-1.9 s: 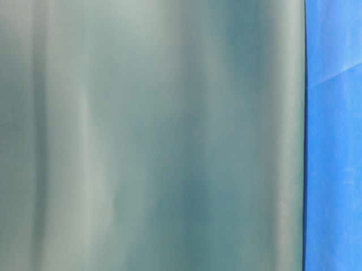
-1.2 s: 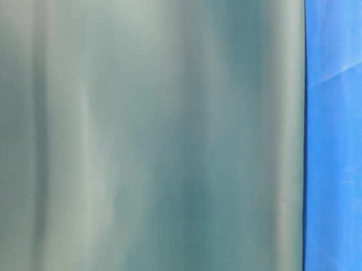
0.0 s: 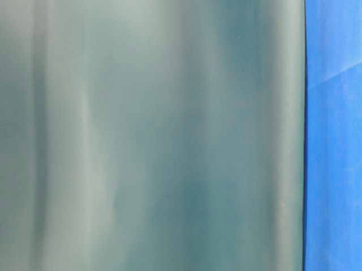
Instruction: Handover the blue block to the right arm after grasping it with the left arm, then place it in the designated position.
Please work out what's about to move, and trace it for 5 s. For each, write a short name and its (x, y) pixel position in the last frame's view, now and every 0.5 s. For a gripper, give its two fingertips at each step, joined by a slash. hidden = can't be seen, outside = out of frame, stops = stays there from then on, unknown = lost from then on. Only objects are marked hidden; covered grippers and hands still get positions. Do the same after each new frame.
left gripper: outside (98, 216)/(118, 203) (100, 118)/(119, 121) (124, 116)/(140, 120) (163, 127)/(177, 136) (179, 142)/(189, 150) (196, 157)/(200, 164) (210, 169)/(210, 175) (212, 168)/(213, 174) (215, 166)/(216, 172) (217, 165)/(218, 171)

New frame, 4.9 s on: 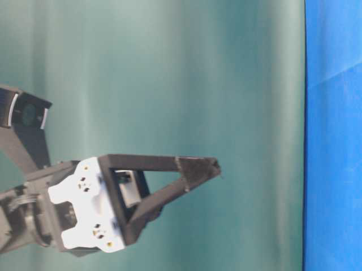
blue block: hidden hidden hidden hidden hidden hidden (357, 175) (260, 176) (181, 178) (162, 179) (162, 179)
left gripper: (217, 165)/(218, 171) outside outside outside outside outside outside (232, 182)/(231, 178) (207, 184)/(206, 180) (188, 185)/(188, 181) (188, 185)/(188, 181)

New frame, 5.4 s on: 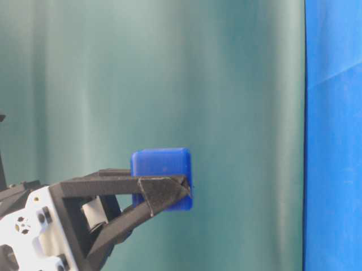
blue block: (162, 179) (158, 178) (140, 173) (114, 169) (100, 175) stops
left gripper: (188, 185)/(188, 181) (184, 182)/(186, 179) (161, 167)/(170, 166) (127, 156)/(143, 153) (110, 160)/(128, 155) stops

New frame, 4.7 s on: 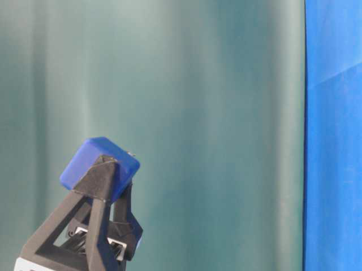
blue block: (100, 174) (100, 174) (100, 174) (101, 174) (99, 174) (98, 174) (101, 163) (110, 136) (119, 108) (117, 71) (113, 31)
left gripper: (110, 158)/(128, 155) (110, 158)/(128, 155) (110, 158)/(128, 155) (109, 158)/(128, 155) (108, 158)/(126, 155) (107, 158)/(125, 155) (106, 159)/(124, 156) (101, 164)/(123, 158) (96, 169)/(121, 161) (96, 174)/(121, 164) (96, 180)/(121, 168)
right gripper: outside outside (63, 91)/(138, 76) (67, 175)/(145, 156) (64, 196)/(142, 178) (63, 198)/(142, 179) (68, 187)/(145, 168) (81, 160)/(153, 139) (93, 134)/(161, 110) (94, 98)/(159, 70) (93, 60)/(154, 28)

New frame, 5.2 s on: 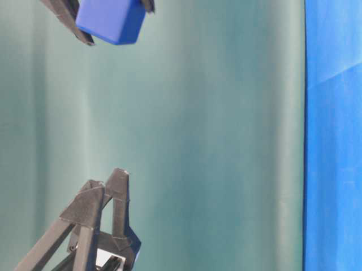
blue block: (111, 16) (104, 10) (106, 7) (106, 7) (106, 7) (116, 6) (139, 4) (166, 2) (166, 2) (171, 2) (225, 27)
right gripper: (92, 45)/(152, 12) (91, 33)/(119, 0) (93, 20)/(105, 1) (93, 20)/(105, 1) (93, 20)/(105, 1) (104, 18)/(116, 0) (112, 16)/(124, 0) outside outside (167, 11)/(180, 0) (220, 46)/(245, 25)

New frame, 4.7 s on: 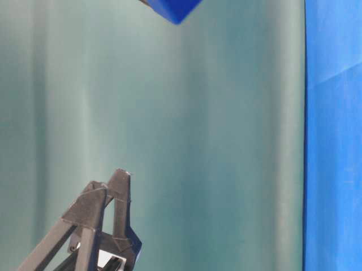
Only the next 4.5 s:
blue block: (174, 3) (263, 46) hidden hidden hidden hidden hidden hidden hidden hidden
right gripper: (167, 11)/(180, 0) (261, 73)/(294, 43) outside outside outside outside outside (210, 99)/(221, 84) (191, 75)/(196, 55) (166, 42)/(165, 18)

